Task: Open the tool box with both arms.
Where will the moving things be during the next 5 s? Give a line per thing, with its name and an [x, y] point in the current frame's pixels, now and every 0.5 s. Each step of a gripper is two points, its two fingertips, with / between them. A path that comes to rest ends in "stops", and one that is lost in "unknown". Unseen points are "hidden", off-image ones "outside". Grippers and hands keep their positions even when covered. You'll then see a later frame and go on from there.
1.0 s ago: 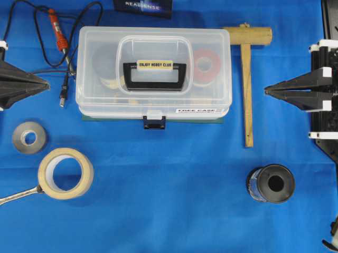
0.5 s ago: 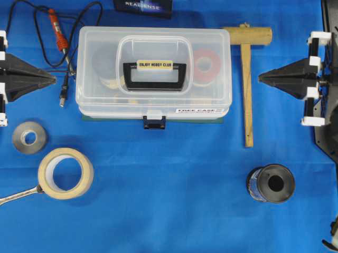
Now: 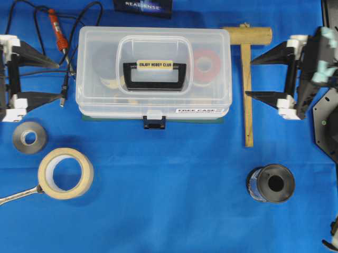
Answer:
translucent plastic tool box: [154, 73] [154, 73] [154, 73] [154, 72] [154, 68] [154, 64] [154, 61] stops
robot's left gripper: [58, 64]/[63, 98] [72, 63]/[77, 96] [74, 63]/[80, 95] [72, 60]/[78, 93] [66, 40]/[75, 73] [60, 23]/[72, 56] [55, 1]/[71, 35] outside/[72, 12] outside outside outside
robot's right gripper: [247, 95]/[255, 61] [236, 97]/[244, 64] [228, 95]/[237, 61] [228, 91]/[237, 57] [235, 73]/[246, 38] [236, 55]/[250, 21] [240, 32]/outside [244, 11]/outside outside outside outside

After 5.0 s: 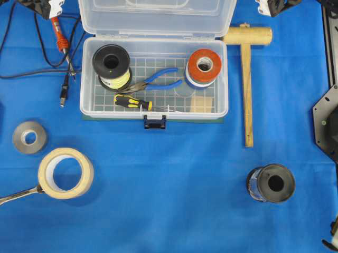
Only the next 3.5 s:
robot's left gripper: outside outside outside/[69, 6] [75, 52]/[79, 88] [55, 69]/[57, 106] [43, 83]/[41, 120] [44, 91]/[40, 127] [44, 91]/[40, 127]
robot's right gripper: outside outside outside [233, 85]/[242, 50] [260, 104]/[265, 67] [264, 110]/[269, 76] [261, 114]/[266, 81] [262, 114]/[266, 80]

